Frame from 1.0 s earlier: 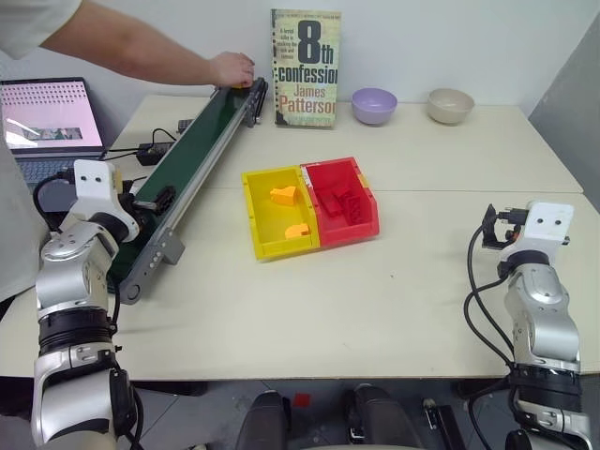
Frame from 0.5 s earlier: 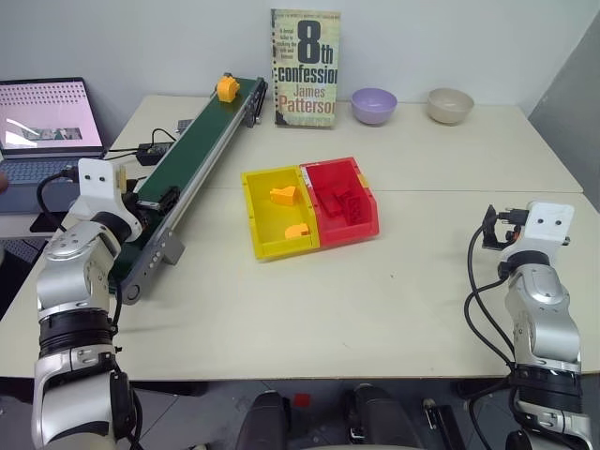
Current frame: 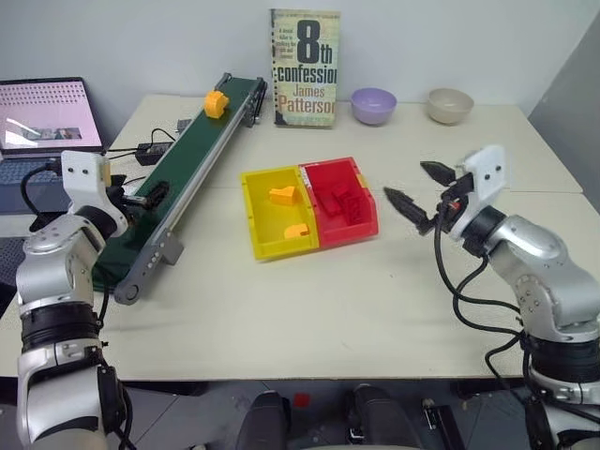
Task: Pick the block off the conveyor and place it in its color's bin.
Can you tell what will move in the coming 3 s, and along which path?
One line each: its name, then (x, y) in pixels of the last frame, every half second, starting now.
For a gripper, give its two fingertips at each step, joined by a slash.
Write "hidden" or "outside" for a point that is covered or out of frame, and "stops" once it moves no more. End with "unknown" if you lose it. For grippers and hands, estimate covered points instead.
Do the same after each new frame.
yellow toy block: (216, 104) (205, 119) (189, 140) (172, 162) (149, 188) (143, 195) (252, 168)
left gripper: (167, 183)/(122, 176) (173, 182)/(132, 174) (173, 182)/(132, 175) (174, 184)/(134, 177) (170, 192)/(141, 186) (164, 195)/(137, 189) (271, 170)/(246, 159)
right gripper: (383, 188)/(420, 163) (330, 231)/(349, 188) (327, 228)/(348, 184) (324, 235)/(343, 190) (324, 238)/(342, 192) (328, 235)/(347, 189) (338, 236)/(364, 194)

